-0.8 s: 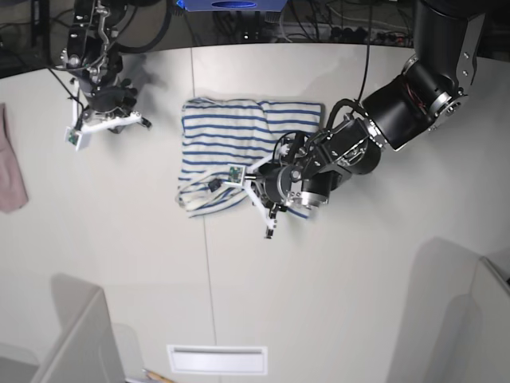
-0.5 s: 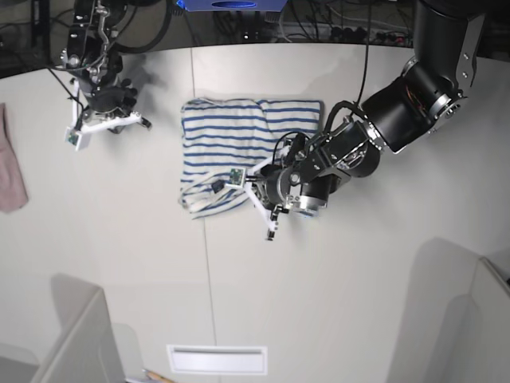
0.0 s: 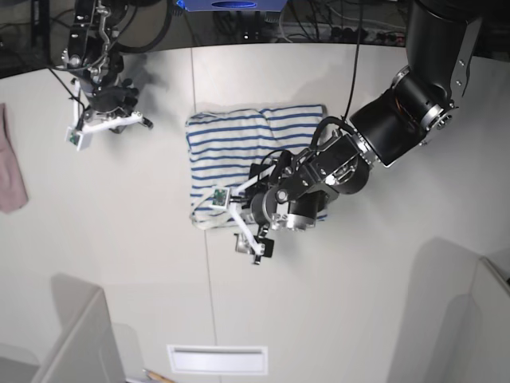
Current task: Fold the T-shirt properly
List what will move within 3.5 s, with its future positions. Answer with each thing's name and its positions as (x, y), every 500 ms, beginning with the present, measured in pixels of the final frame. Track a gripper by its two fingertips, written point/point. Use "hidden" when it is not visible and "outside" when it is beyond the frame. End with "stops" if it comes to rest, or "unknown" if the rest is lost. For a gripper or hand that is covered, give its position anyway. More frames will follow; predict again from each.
robot's left gripper: (245, 233)/(251, 195) (312, 246)/(312, 246) (367, 123)/(367, 123) (372, 5)/(372, 5) outside (369, 3)/(369, 3) outside unknown
robot's right gripper: (117, 133)/(117, 133) (106, 136)/(106, 136) (97, 68)/(97, 68) outside outside outside (179, 0)/(179, 0) unknown

